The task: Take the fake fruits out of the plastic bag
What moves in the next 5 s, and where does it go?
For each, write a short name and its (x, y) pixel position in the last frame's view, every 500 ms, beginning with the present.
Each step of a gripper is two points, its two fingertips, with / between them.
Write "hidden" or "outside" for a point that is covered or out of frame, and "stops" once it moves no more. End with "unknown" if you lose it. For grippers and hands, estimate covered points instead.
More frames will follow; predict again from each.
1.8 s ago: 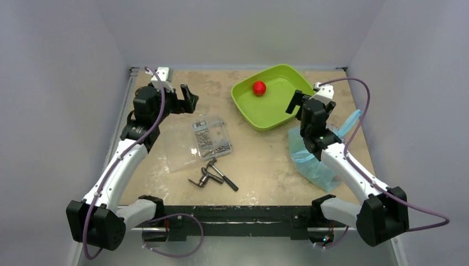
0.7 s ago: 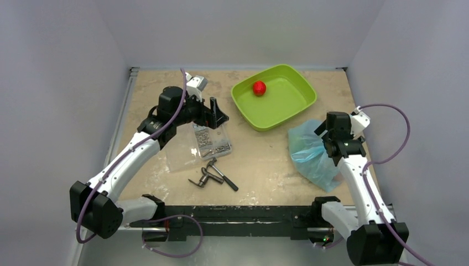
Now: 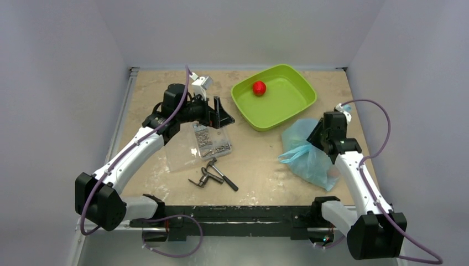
light blue plastic bag: (311, 153) (288, 160) (274, 165) (276, 164) stops
robot's left gripper: (220, 116)/(234, 120) (223, 116)/(236, 121) (242, 129)/(253, 139) (254, 145)/(264, 155) (260, 140)/(271, 151) (271, 153)/(274, 155) (274, 152)/(274, 152) (271, 149)/(271, 149) (256, 140)/(256, 140) stops
robot's right gripper: (310, 137)/(315, 141) (270, 156)/(272, 156) (258, 158)/(265, 157) (266, 159)/(273, 159) (276, 160)/(281, 160) (277, 159)/(284, 160) (273, 156)/(282, 158) (277, 157)/(277, 157) (292, 154)/(292, 154) (285, 143)/(297, 148) (271, 147)/(287, 147)

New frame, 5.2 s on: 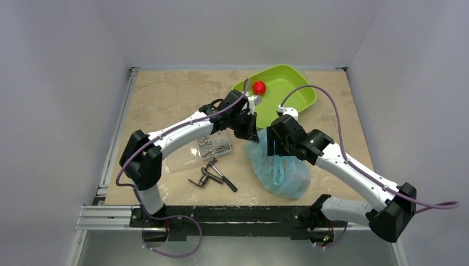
light blue plastic bag: (278, 162) (272, 163) (268, 165) (267, 166) (267, 168) (267, 169) (270, 163) (272, 162) (273, 164) (275, 163) (277, 163)
robot's left gripper: (259, 141)/(259, 141) (255, 136)/(261, 136) (260, 132)/(271, 139) (262, 141)/(263, 142) (260, 139)/(262, 141) (262, 146)/(265, 148) (260, 139)/(260, 139) (254, 131)/(254, 131) (255, 131)/(255, 131) (249, 125)/(259, 132) (260, 134)/(268, 154)
robot's right gripper: (270, 149)/(285, 148) (273, 144)/(273, 144) (265, 147)/(265, 147) (263, 147)/(271, 145) (262, 154)/(269, 153) (259, 160)/(269, 158) (276, 151)/(276, 151) (297, 148)/(304, 152) (270, 141)/(293, 139) (278, 139)/(299, 139) (298, 137)/(317, 144)

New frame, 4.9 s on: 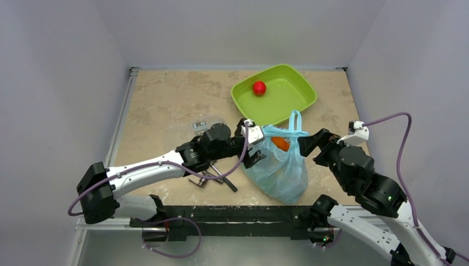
light blue plastic bag: (277, 163) (277, 163) (276, 163) (275, 164) (272, 159) (272, 146) (272, 145) (270, 146) (269, 151) stops
robot's left gripper: (257, 135)/(266, 154) (286, 126)/(293, 147) (282, 132)/(282, 132) (270, 142)/(270, 142) (256, 127)/(256, 127) (239, 121)/(239, 121) (244, 126)/(244, 126) (246, 128)/(246, 128) (247, 130)/(250, 132) (234, 106)/(253, 128) (261, 123)/(271, 134)
robot's right gripper: (298, 137)/(317, 143) (298, 138)/(319, 145) (300, 140)/(322, 146) (281, 138)/(303, 141) (290, 131)/(293, 131) (296, 99)/(297, 99) (286, 119)/(307, 119) (268, 133)/(270, 133) (275, 160)/(277, 160) (275, 145)/(283, 146) (268, 132)/(273, 133)

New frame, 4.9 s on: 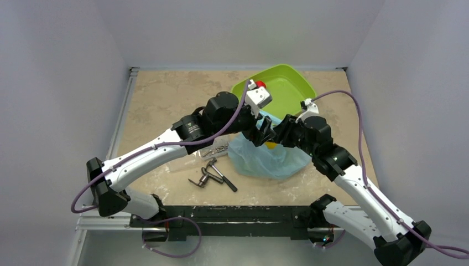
orange fake fruit: hidden hidden hidden hidden (251, 142) hidden (259, 139) (257, 139) (255, 136) (256, 134) hidden
robot's left gripper: (263, 118)/(275, 133) (253, 150)/(254, 151) (255, 155)/(255, 155) (233, 152)/(246, 167) (247, 103)/(263, 121) (249, 120)/(261, 134) (259, 131)/(259, 131) (264, 132)/(264, 132) (245, 117)/(245, 117) (233, 110)/(251, 123) (258, 139)/(267, 152)
robot's right gripper: (269, 131)/(275, 132) (266, 144)/(271, 145) (263, 144)/(270, 147) (282, 131)/(290, 137) (284, 138)/(287, 140) (280, 138)/(284, 139) (272, 136)/(276, 137) (262, 141)/(265, 143) (280, 173)/(284, 176) (267, 154)/(272, 156) (256, 156)/(259, 157)

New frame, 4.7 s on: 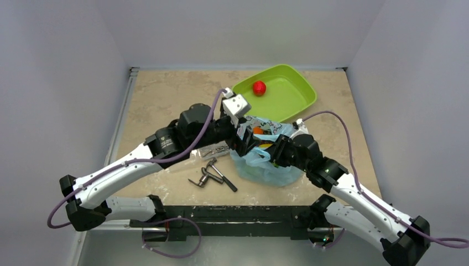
light blue plastic bag: (267, 153) (268, 155) (269, 157) (272, 157) (268, 161) (270, 160) (263, 162) (260, 165) stops
bumpy green fake fruit: (276, 163) hidden hidden hidden hidden hidden (254, 167) (251, 169) (251, 171) stops
robot's left gripper: (246, 120)/(261, 138) (249, 161)/(255, 168) (224, 180)/(230, 184) (225, 170)/(241, 181) (216, 178)/(232, 186) (230, 177)/(239, 182) (216, 181)/(216, 181) (208, 179)/(208, 179) (208, 180)/(208, 180) (208, 182)/(210, 183) (201, 159)/(219, 167)
robot's right gripper: (261, 153)/(266, 154) (262, 152)/(265, 153) (287, 142)/(293, 145) (259, 157)/(267, 157) (237, 186)/(243, 186) (245, 167)/(251, 167) (244, 185)/(252, 185) (249, 168)/(258, 166) (246, 166)/(256, 163) (240, 170)/(253, 166) (243, 172)/(254, 169)

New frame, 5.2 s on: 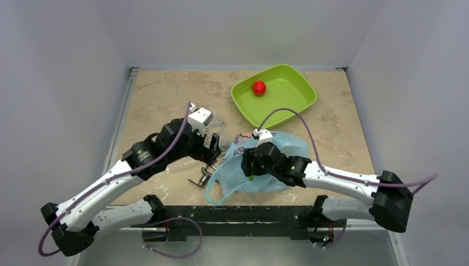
bumpy green fake fruit: (251, 173) (255, 161) (270, 129) (277, 105) (265, 113) (261, 119) (265, 119) stops
robot's left gripper: (202, 141)/(221, 152) (220, 159)/(235, 168) (224, 166)/(234, 172) (222, 166)/(231, 173) (221, 166)/(231, 174) (224, 167)/(230, 172) (226, 169)/(228, 171) (227, 170)/(228, 170) (225, 167)/(225, 167) stops
robot's right gripper: (243, 167)/(254, 164) (249, 155)/(261, 154) (273, 114)/(286, 115) (274, 95)/(286, 96) (260, 97)/(279, 98) (256, 117)/(277, 114) (260, 151)/(274, 154) (258, 149)/(268, 158) (280, 142)/(280, 142) (275, 142)/(289, 146) (264, 146)/(271, 154)

